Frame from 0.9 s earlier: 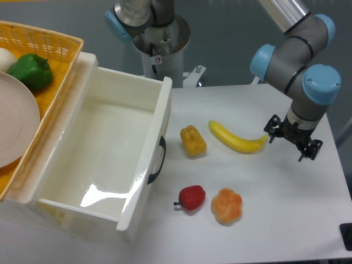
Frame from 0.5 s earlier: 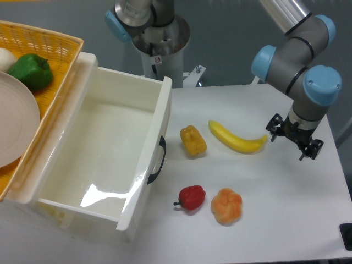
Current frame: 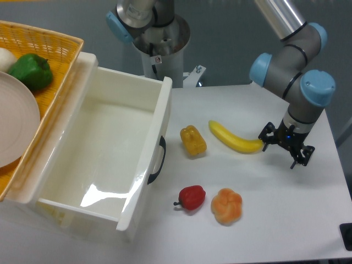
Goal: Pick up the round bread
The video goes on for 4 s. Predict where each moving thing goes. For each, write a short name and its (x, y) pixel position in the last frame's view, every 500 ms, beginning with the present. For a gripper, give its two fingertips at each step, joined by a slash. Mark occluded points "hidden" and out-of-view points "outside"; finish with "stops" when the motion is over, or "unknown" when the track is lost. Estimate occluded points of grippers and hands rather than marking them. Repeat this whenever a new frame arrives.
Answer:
round orange bread roll: (227, 206) (227, 206) (227, 206) (227, 206) (228, 208) (233, 209) (247, 196) (261, 182) (280, 171)
gripper: (291, 165)/(265, 149) (281, 179)/(253, 168) (259, 194)/(231, 184) (244, 198)/(216, 188) (240, 195)/(226, 191) (235, 194)/(235, 194) (253, 181)/(253, 181) (265, 170)/(265, 170) (289, 157)/(289, 157)

